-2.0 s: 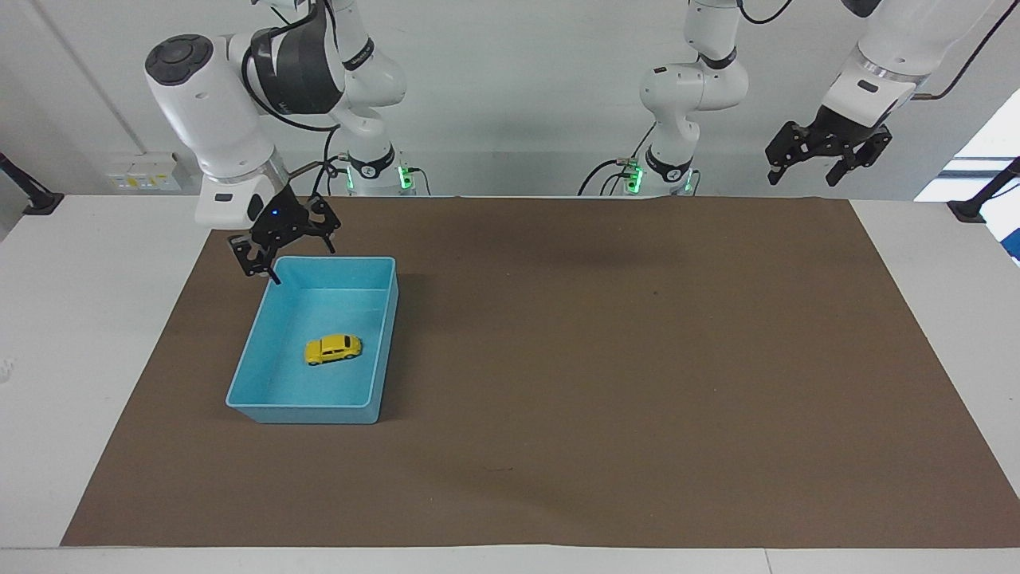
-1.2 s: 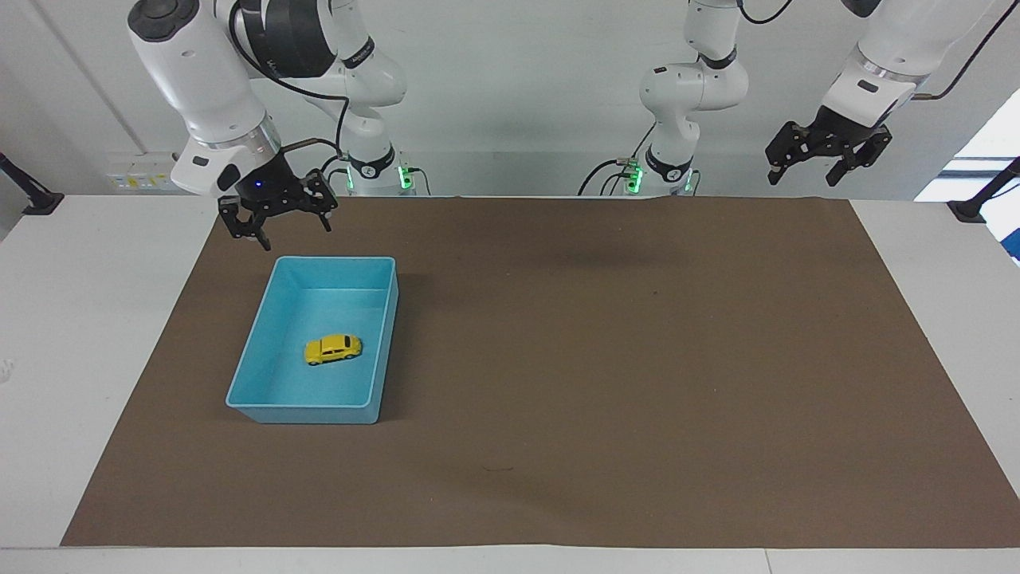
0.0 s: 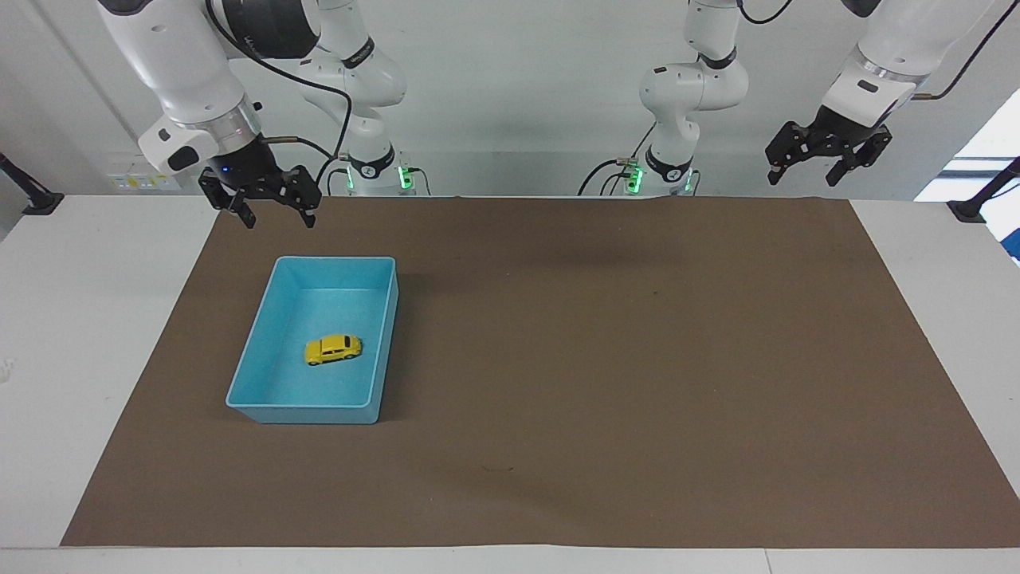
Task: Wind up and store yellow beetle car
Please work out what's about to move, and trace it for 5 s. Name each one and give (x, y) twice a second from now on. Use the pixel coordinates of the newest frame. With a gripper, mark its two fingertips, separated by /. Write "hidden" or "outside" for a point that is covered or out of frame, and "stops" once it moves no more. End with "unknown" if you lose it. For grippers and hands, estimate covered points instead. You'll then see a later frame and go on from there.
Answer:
robot's right gripper: (255, 223)/(311, 223) (247, 218)/(302, 219) (235, 216)/(289, 218) (236, 215)/(290, 219) (232, 208)/(287, 212) (229, 208)/(283, 212) (229, 204)/(283, 209) (224, 200)/(278, 205) stops

